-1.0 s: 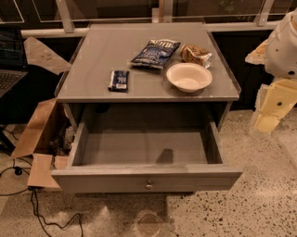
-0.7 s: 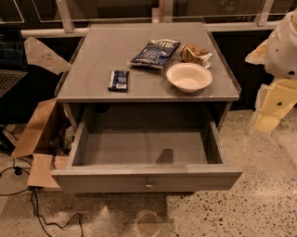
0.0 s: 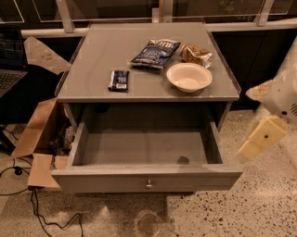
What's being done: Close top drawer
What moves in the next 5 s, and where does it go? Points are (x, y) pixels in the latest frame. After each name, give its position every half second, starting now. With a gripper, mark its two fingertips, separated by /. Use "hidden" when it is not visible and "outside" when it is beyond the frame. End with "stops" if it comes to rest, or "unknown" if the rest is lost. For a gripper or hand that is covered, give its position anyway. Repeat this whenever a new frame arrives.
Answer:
gray wooden drawer: (148, 144) (148, 144) (148, 144) (148, 144) (148, 144) (148, 144) (148, 144) (148, 144) (148, 144) (148, 151) (148, 154)
robot gripper with yellow fingers: (240, 157)/(247, 93) (220, 172)/(235, 117) (207, 185)/(226, 134) (203, 184)/(220, 142) (201, 175)/(211, 152) (204, 168)/(206, 161) (202, 173)/(204, 168) (195, 187)/(197, 183) (188, 196)/(190, 192) (185, 198)/(187, 194) (184, 198)/(186, 194)

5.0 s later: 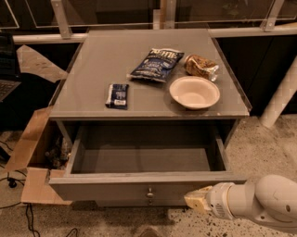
gray wooden drawer: (148, 154) (148, 156) (148, 152) (148, 149) (148, 147) (148, 145) (148, 143) (148, 142) stops
robot gripper with yellow fingers: (184, 198)/(186, 194) (184, 198)/(186, 194) (183, 194)/(185, 191) (181, 185)/(183, 182) (180, 179)/(182, 176) (179, 177)/(181, 174) (179, 175)/(181, 172) (178, 173)/(180, 170) (178, 171)/(180, 168) (173, 191)/(186, 167) (177, 203)/(197, 171)

